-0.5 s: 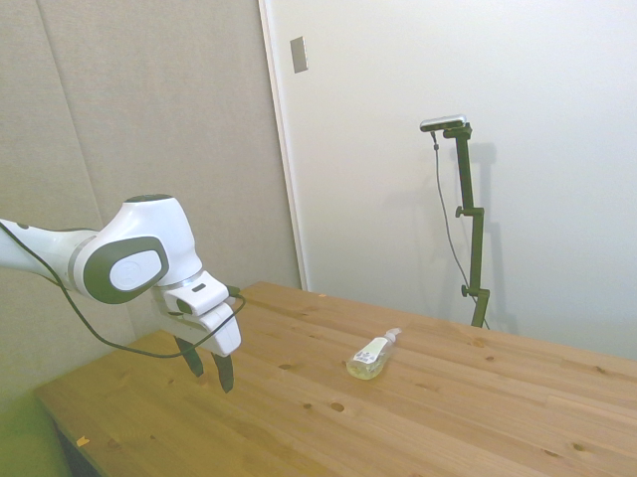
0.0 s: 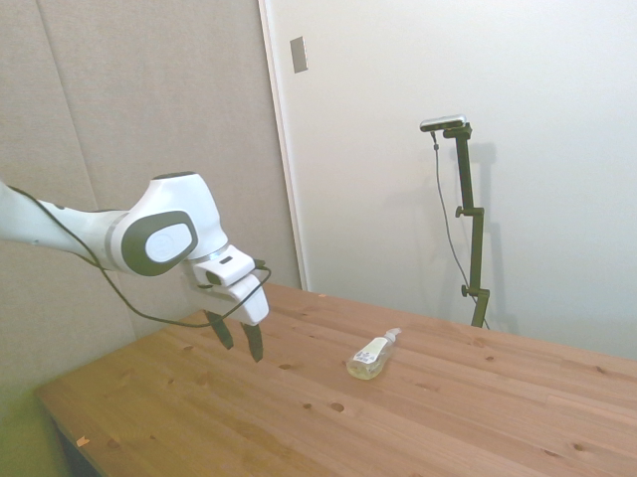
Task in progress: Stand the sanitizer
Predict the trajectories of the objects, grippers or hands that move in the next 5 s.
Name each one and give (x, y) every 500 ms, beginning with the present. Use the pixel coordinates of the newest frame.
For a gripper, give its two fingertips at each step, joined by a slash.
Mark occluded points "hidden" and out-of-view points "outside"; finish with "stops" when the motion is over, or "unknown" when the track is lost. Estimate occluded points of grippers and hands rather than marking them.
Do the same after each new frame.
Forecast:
clear sanitizer bottle: (371, 357) (371, 357) (371, 357) (371, 357) (371, 357) (371, 357) (376, 343) (381, 326) (377, 321) (359, 334) (353, 337)
gripper: (257, 356)/(230, 345) (334, 338)/(309, 327) (379, 326)/(355, 316) (393, 331)/(370, 320) (400, 341)/(377, 330) (399, 344)/(378, 333) (394, 343)/(383, 337) (393, 323)/(388, 321) (387, 271)/(382, 269) (357, 297)/(352, 295) (350, 302)/(346, 299)

